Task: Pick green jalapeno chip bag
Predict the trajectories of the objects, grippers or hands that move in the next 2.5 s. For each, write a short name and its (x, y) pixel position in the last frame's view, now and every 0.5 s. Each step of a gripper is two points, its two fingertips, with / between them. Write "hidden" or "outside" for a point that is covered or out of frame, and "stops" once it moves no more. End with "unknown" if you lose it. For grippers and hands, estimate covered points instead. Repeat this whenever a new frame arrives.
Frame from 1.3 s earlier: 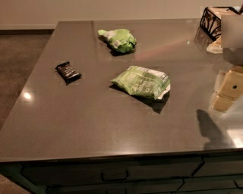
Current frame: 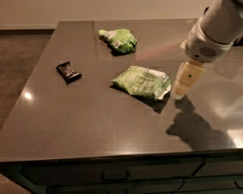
green jalapeno chip bag: (143, 82) (143, 82) (143, 82) (142, 81) (139, 79) (140, 76)
robot gripper: (176, 97)/(175, 81) (164, 98)/(166, 80) (152, 98)/(157, 79) (145, 97)/(150, 80) (145, 95)/(148, 86) (147, 87)/(148, 82)

